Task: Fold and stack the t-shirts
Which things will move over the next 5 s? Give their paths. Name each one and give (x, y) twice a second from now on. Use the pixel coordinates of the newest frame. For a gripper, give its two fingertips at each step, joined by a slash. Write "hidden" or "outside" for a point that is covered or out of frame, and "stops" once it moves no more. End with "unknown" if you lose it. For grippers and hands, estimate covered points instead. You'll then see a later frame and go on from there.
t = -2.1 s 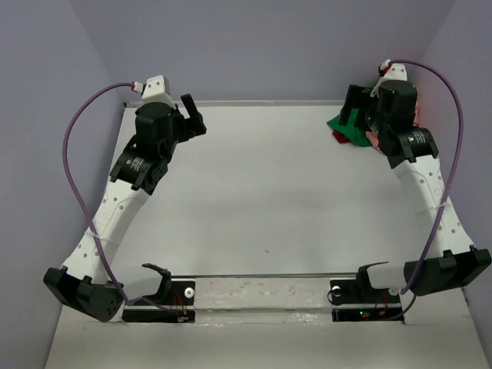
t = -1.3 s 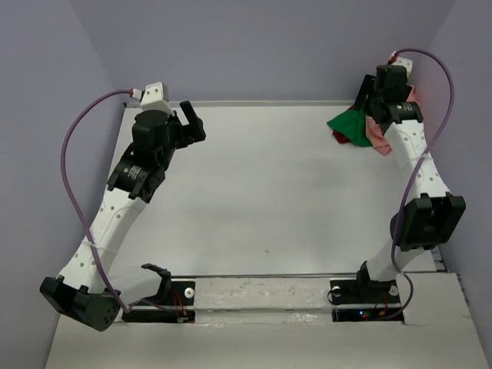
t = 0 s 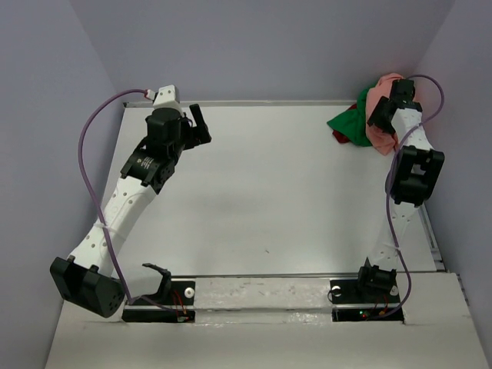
pink t-shirt: (391, 114) (391, 114) (391, 114) (392, 113) (393, 113) (392, 94) (380, 94) (299, 177) (301, 136) (326, 103) (321, 161)
robot's left gripper: (179, 132)/(206, 126) (181, 133)/(208, 127) (181, 133)/(208, 127) (181, 133)/(208, 127) (180, 136)/(207, 130) (180, 148)/(207, 142) (174, 155)/(201, 147) (103, 145)/(129, 121) (133, 138)/(161, 120) (144, 145)/(173, 129) (152, 148)/(181, 134)
robot's right gripper: (373, 125)/(384, 131) (378, 103)/(389, 108) (376, 109)/(386, 113) (377, 121)/(378, 121) (386, 105)/(386, 105) (408, 40)/(408, 40) outside (287, 65)/(287, 65) (312, 42)/(312, 42) outside outside

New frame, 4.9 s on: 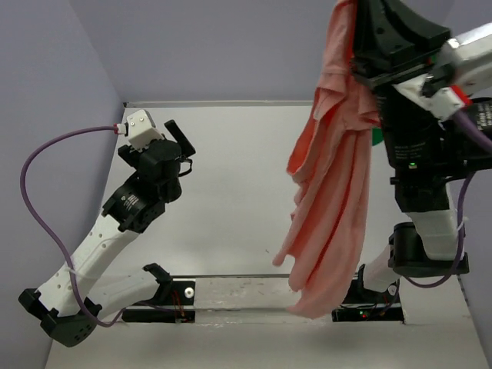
pink t-shirt: (334, 173) (269, 111) (276, 150) (283, 188) (240, 194) (200, 192) (200, 192) (200, 192) (200, 192) (203, 191) (214, 185)
robot's left gripper: (150, 149)/(178, 134) (157, 147)/(185, 133) (166, 145)/(195, 133) (159, 147)/(188, 134) (176, 145)/(206, 134) (203, 160)/(228, 155) (219, 211)/(237, 207) (213, 249)/(230, 243) (212, 255)/(228, 249) (221, 254)/(224, 253) (258, 226)/(258, 226)
robot's right gripper: outside outside outside (250, 39)/(258, 32) (275, 39)/(304, 17) (266, 125)/(289, 114) (297, 102)/(324, 98) (316, 99)/(344, 98) (320, 100)/(348, 98) (319, 100)/(348, 98) (315, 103)/(341, 101)

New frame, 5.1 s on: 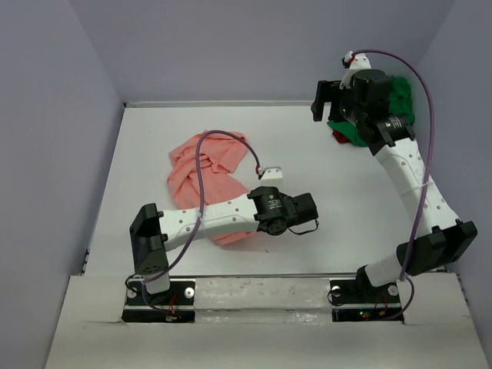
pink t-shirt: (215, 184) (265, 202) (273, 214) (234, 212) stops
robot's left gripper: (268, 218)/(268, 218) (321, 174)/(321, 174) (226, 135)/(226, 135) (209, 160)/(209, 160) (214, 168)/(214, 168) stops
robot's right gripper: (314, 105)/(340, 102) (362, 100)/(362, 100) (375, 102)/(375, 102) (342, 108)/(342, 108) (305, 167)/(317, 168) (300, 201)/(307, 202) (289, 213)/(296, 215) (293, 213)/(299, 215) (289, 217)/(295, 219) (284, 217)/(288, 218) (289, 216)/(298, 218)

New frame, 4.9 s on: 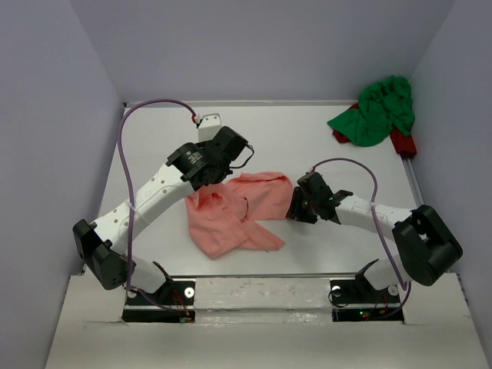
pink t-shirt: (234, 212) (234, 212) (234, 212) (263, 180) (319, 121) (300, 158) (293, 150) (275, 108) (270, 105) (270, 114) (269, 123)
robot's left gripper: (216, 168)/(216, 168) (216, 167)/(216, 167) (214, 167)/(214, 167) (211, 157)/(211, 157) (197, 124)/(197, 124) (145, 105)/(145, 105) (150, 94)/(150, 94) (137, 102)/(137, 102) (129, 113)/(129, 113) (157, 128)/(157, 128) (153, 116)/(153, 116)
robot's right gripper: (287, 216)/(296, 218) (290, 214)/(296, 215) (292, 213)/(292, 213) (317, 114)/(317, 114) (408, 44)/(408, 44) (461, 44)/(461, 44) (412, 8)/(412, 8) (413, 16)/(413, 16) (437, 11)/(437, 11) (371, 51)/(371, 51) (384, 33)/(384, 33)

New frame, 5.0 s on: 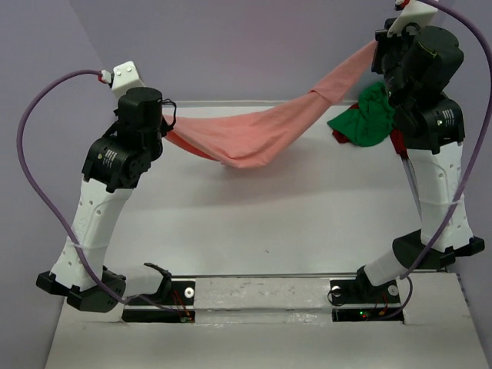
pink t-shirt: (269, 123) (274, 149) (271, 160) (260, 153) (260, 154) (260, 154) (260, 154) (260, 154) (260, 154) (258, 158) (258, 163)
robot's left gripper: (153, 116)/(153, 116) (157, 121)/(157, 121) (167, 129)/(167, 129) (167, 127)/(167, 127) (170, 127)/(170, 127) (171, 128)/(171, 128) (175, 136)/(175, 136) (175, 137)/(175, 137) (175, 139)/(175, 139) (175, 143)/(175, 143) (181, 146)/(181, 146)
robot's right gripper: (384, 33)/(384, 33) (372, 36)/(372, 36) (341, 68)/(341, 68) (328, 78)/(346, 72) (313, 117)/(333, 114) (293, 185)/(310, 183) (289, 186)/(306, 184) (283, 190)/(299, 189) (284, 184)/(292, 183) (299, 165)/(299, 165) (313, 129)/(313, 129)

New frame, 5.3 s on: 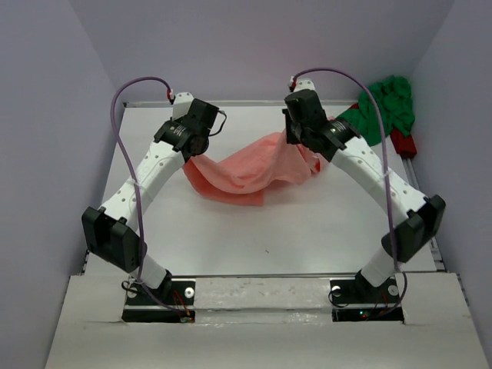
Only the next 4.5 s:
pink t-shirt: (258, 165) (255, 166) (255, 167) (291, 143) (303, 162) (278, 194) (263, 175) (261, 163) stops
robot's left gripper: (180, 145)/(180, 145) (180, 146)/(180, 146) (184, 145)/(184, 145) (188, 137)/(188, 137) (126, 120)/(126, 120) (187, 140)/(187, 140) (165, 128)/(165, 128) (152, 139)/(173, 132) (152, 163)/(178, 153) (180, 213)/(200, 201)
robot's right gripper: (293, 130)/(293, 130) (293, 135)/(293, 135) (285, 135)/(285, 135) (355, 96)/(355, 96) (452, 83)/(452, 83) (340, 120)/(340, 120) (323, 106)/(323, 106) (311, 108)/(335, 104) (340, 119)/(364, 123) (334, 174)/(348, 177)

